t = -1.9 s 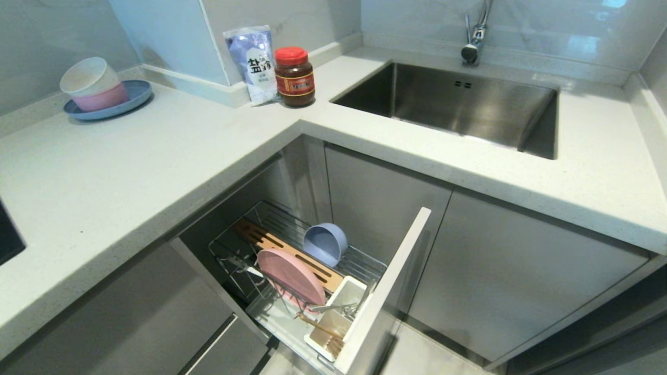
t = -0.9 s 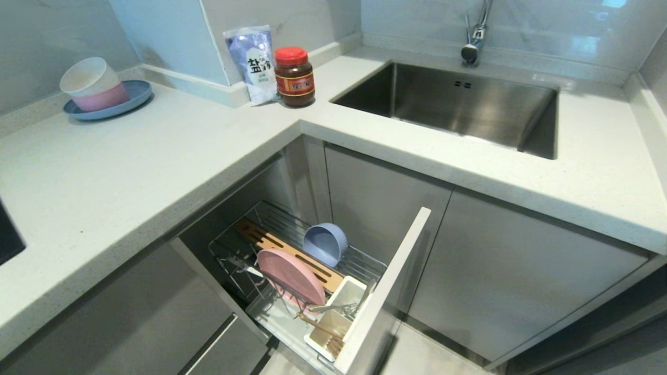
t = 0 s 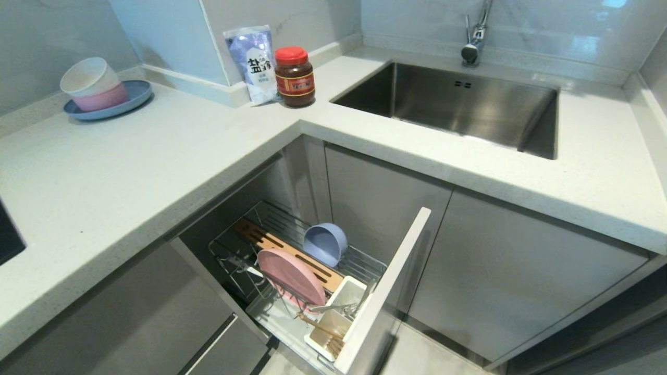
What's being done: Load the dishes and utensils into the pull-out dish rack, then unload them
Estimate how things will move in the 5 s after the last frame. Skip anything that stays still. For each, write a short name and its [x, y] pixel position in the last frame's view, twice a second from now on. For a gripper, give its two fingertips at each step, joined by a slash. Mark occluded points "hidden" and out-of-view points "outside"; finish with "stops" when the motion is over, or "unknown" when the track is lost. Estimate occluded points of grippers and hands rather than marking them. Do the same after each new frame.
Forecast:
robot's left gripper: outside outside outside outside outside outside [103, 56]/[104, 55] [199, 176]/[200, 175] [263, 243]/[264, 243] [284, 257]/[285, 257] [275, 267]/[299, 257]

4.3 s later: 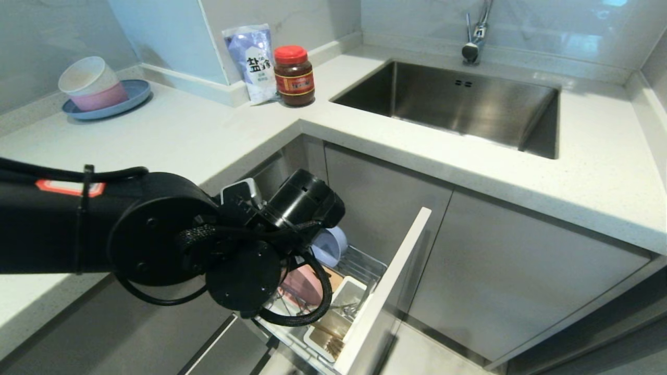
pink plate: [291, 277] [291, 277] [291, 277] [291, 277] [291, 277] [291, 277] [291, 277] [291, 277] [290, 274] [272, 263] [251, 250]
robot's left gripper: [278, 253]/[279, 252] [282, 263]/[289, 260] [272, 270]/[307, 254] [272, 277]/[314, 255] [269, 282]/[313, 259] [268, 284]/[313, 261] [278, 281]/[306, 266] [292, 276]/[299, 272] [293, 271]/[301, 267] [289, 256]/[297, 252] [291, 240]/[292, 239]

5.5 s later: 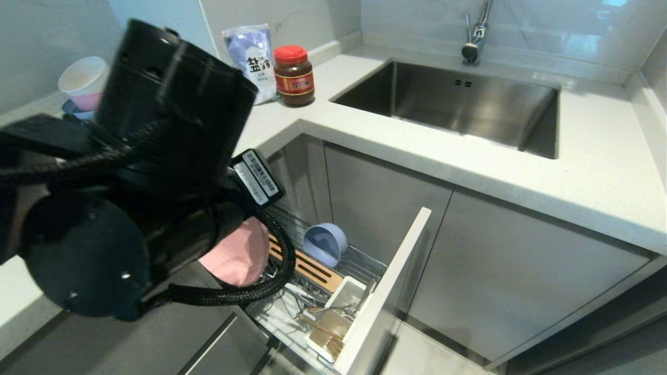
pink plate: [229, 236] [132, 161] [38, 144] hidden hidden [2, 154] [9, 163] [31, 159] [59, 170] [75, 174] [76, 175]
robot's left gripper: [251, 187]/[253, 186] [154, 104]/[157, 103] outside outside outside [22, 152]/[25, 152] [40, 167]/[43, 168] [90, 164]/[93, 165] [120, 177]/[122, 178] [117, 172]/[137, 183] [104, 146]/[156, 166]

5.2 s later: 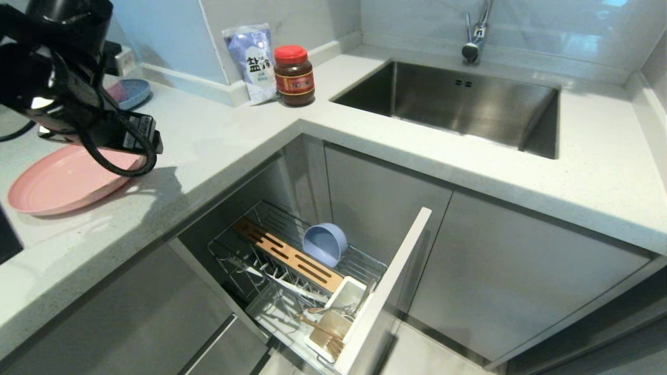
blue bowl: [325, 244] [325, 244] [325, 244] [325, 244] [325, 244] [325, 244] [325, 244] [325, 244] [324, 243] [317, 240] [306, 242]
robot's left gripper: [95, 136]/[161, 149] [57, 107]/[90, 96] [187, 129]/[188, 129] [273, 188]/[274, 187] [298, 217]/[301, 215] [299, 237]/[326, 224] [309, 242]/[344, 225] [313, 245]/[348, 227] [315, 242]/[341, 229] [328, 235]/[329, 234] [330, 229]/[331, 229]

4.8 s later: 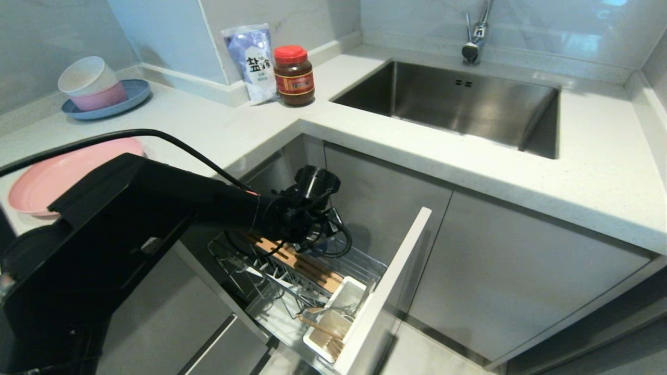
blue bowl: [314, 237] [294, 249] [283, 256] [283, 256] [283, 256] [283, 256] [283, 256] [283, 256] [279, 264] [276, 270] [270, 253]
robot's left gripper: [329, 233]/[330, 232] [329, 218]/[329, 218] [328, 212]/[328, 211] [300, 224]/[316, 220] [281, 250]/[320, 249] [281, 265]/[325, 267] [281, 268]/[326, 270] [286, 269]/[323, 270] [305, 268]/[306, 268] [307, 265]/[308, 265] [303, 249]/[304, 249]

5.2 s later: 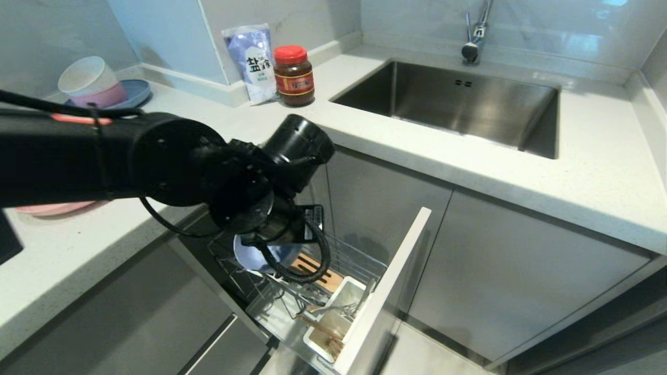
blue bowl: [266, 243] [209, 184] [90, 127] [18, 110] [31, 126] [43, 149] [42, 163] [47, 169] [52, 171] stops
robot's left gripper: [300, 233]/[301, 233] [250, 165]/[251, 165] [125, 88]/[126, 87] [7, 65]/[8, 64] [59, 100]/[60, 100] [78, 125]/[79, 125] [76, 145]/[77, 145] [84, 149]/[85, 149] [83, 152]/[88, 151] [51, 150]/[104, 144] outside/[65, 101]

